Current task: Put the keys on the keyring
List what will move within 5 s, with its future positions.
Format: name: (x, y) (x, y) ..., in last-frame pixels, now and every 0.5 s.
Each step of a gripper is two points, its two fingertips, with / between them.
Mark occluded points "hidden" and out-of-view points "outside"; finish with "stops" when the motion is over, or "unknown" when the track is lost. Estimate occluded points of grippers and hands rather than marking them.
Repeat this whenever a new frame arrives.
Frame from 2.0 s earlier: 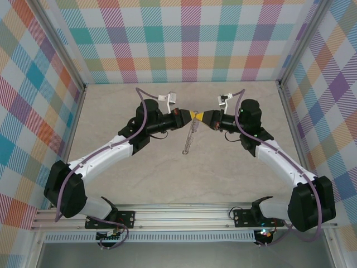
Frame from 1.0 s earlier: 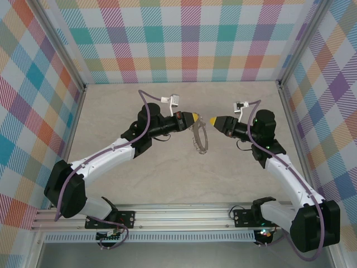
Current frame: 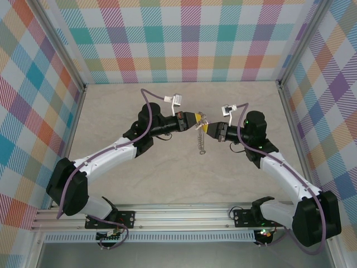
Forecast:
large metal keyring with keys: (201, 133) (196, 133) (200, 133) (200, 133) (200, 133) (199, 132) (199, 133) (200, 131) (199, 131) (200, 128) (199, 124)
robot's left gripper: (201, 117)/(201, 117) (200, 117)/(201, 117) (201, 117)/(201, 117) (200, 117)/(200, 117) (200, 116)/(200, 116) (200, 115)/(200, 115) (200, 115)/(200, 115) (200, 114)/(200, 114) (200, 114)/(200, 114) (194, 115)/(197, 115) (179, 104)/(187, 104)
robot's right gripper: (202, 127)/(202, 127) (199, 132)/(199, 132) (199, 141)/(201, 140) (209, 122)/(211, 122) (207, 113)/(208, 113) (205, 112)/(206, 113) (204, 113)/(204, 113) (203, 114)/(203, 114) (201, 114)/(201, 114) (201, 117)/(201, 117) (200, 106)/(200, 106)

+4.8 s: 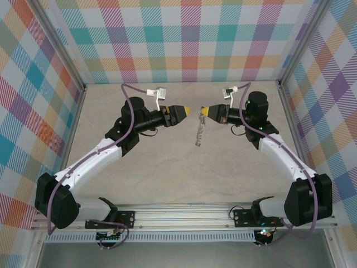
large metal keyring with keys: (200, 126) (197, 121) (194, 116) (191, 113) stops
robot's left gripper: (181, 109)/(188, 109) (181, 99)/(189, 100) (184, 98)/(188, 98) (187, 97)/(191, 97) (189, 93)/(191, 93) (189, 98)/(191, 98) stops
robot's right gripper: (202, 111)/(202, 111) (196, 100)/(196, 100) (193, 96)/(193, 96) (192, 94)/(192, 94) (192, 94)/(192, 95) (191, 94)/(192, 95) (191, 94)/(191, 94) (192, 95)/(192, 95) (202, 94)/(203, 97) (207, 112)/(211, 113) (197, 115)/(202, 113)

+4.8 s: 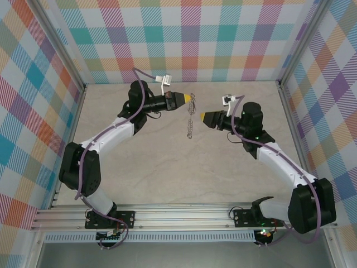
large metal keyring with keys: (191, 116) (192, 112) (187, 113) (184, 114) (185, 114) (186, 114) (187, 113) (187, 113) (186, 113) (187, 114) (189, 115)
robot's right gripper: (201, 115)/(206, 114) (192, 110)/(198, 108) (191, 111)/(191, 111) (182, 113)/(183, 113) (182, 119)/(185, 117) (197, 105)/(200, 104) (193, 97)/(195, 98) (192, 96)/(193, 96) (192, 98)/(192, 99) (188, 101)/(188, 102) (195, 97)/(196, 98)

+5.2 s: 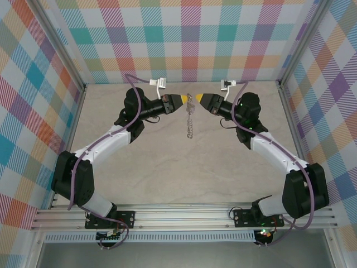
robot's left gripper: (187, 98)/(187, 98) (187, 98)/(187, 98) (187, 97)/(187, 97) (187, 97)/(187, 97) (187, 97)/(187, 97) (187, 97)/(187, 97) (181, 98)/(185, 98) (180, 94)/(184, 94) (182, 100)/(185, 100) (185, 101)/(187, 101) (189, 101)/(190, 101)
robot's right gripper: (196, 96)/(198, 97) (189, 101)/(191, 102) (193, 102)/(195, 103) (197, 96)/(198, 98) (189, 98)/(190, 98) (189, 97)/(189, 97) (190, 100)/(190, 100) (191, 101)/(191, 101) stops

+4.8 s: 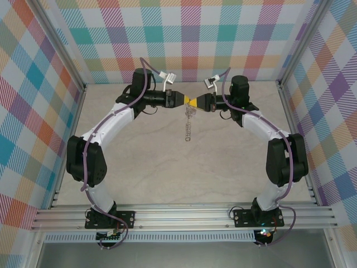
large metal keyring with keys: (189, 120) (186, 118) (189, 116) (191, 114) (193, 113) (189, 111) (190, 116) (190, 118) (186, 117) (184, 117) (190, 120)
robot's right gripper: (190, 104)/(190, 104) (190, 103)/(190, 103) (191, 102)/(191, 102) (204, 100)/(206, 101) (199, 114)/(203, 113) (194, 109)/(200, 107) (195, 108)/(195, 108) (192, 113)/(192, 113) (189, 114)/(189, 114) (184, 115)/(185, 115) (188, 117)/(191, 116)

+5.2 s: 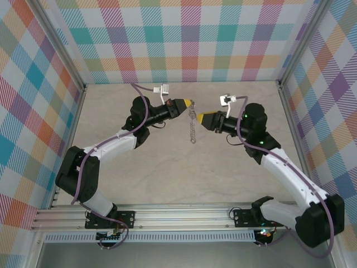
large metal keyring with keys: (192, 121) (193, 120) (193, 123) (194, 125) (193, 125) (193, 127) (194, 129) (194, 130) (193, 129) (193, 126) (193, 124)
robot's left gripper: (190, 102)/(190, 102) (191, 102)/(191, 102) (192, 104)/(192, 104) (192, 104)/(192, 104) (192, 104)/(192, 104) (183, 100)/(188, 101) (179, 107)/(186, 111) (186, 113)/(190, 116) (190, 111)/(192, 114) (192, 111)/(193, 112) (193, 111)/(193, 111)
robot's right gripper: (198, 116)/(202, 115) (202, 110)/(206, 110) (197, 106)/(199, 106) (195, 106)/(196, 106) (194, 105)/(195, 105) (197, 104)/(197, 104) (198, 115)/(198, 115) (196, 114)/(196, 114) (194, 112)/(194, 112) stops

